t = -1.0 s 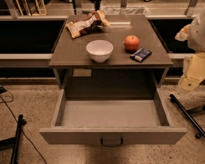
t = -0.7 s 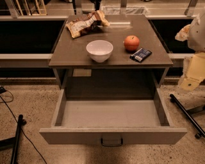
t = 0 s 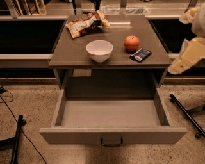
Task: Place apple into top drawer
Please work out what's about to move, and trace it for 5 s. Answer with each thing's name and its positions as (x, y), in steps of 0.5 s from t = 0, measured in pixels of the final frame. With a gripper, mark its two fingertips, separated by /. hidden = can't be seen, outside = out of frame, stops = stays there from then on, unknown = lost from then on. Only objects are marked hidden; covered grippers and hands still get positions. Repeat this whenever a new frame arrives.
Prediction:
red apple: (132, 43) (132, 43) (132, 43) (132, 43) (132, 43) (132, 43) (132, 43) (131, 43) (127, 43) (123, 43) (126, 50)
robot gripper: (170, 71)/(174, 63) (149, 43)/(154, 36) (138, 35)/(142, 29) (131, 36)/(135, 32) (124, 38)/(128, 34) (125, 49)/(128, 42) (124, 52)/(127, 44) (126, 51)/(128, 43) (122, 51)/(125, 42) (120, 53)/(123, 42) (123, 60)/(127, 48)

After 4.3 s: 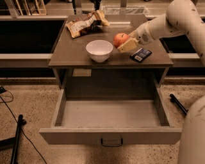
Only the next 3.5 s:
red apple: (121, 41) (125, 48) (129, 55) (131, 67) (126, 84) (121, 96) (121, 99) (121, 101)
robot gripper: (119, 50)/(122, 39) (122, 58)/(125, 46) (126, 65)/(129, 52) (128, 77)/(131, 63) (124, 94)/(126, 79) (120, 106)/(122, 90) (119, 109)/(122, 94) (119, 110)/(123, 95)

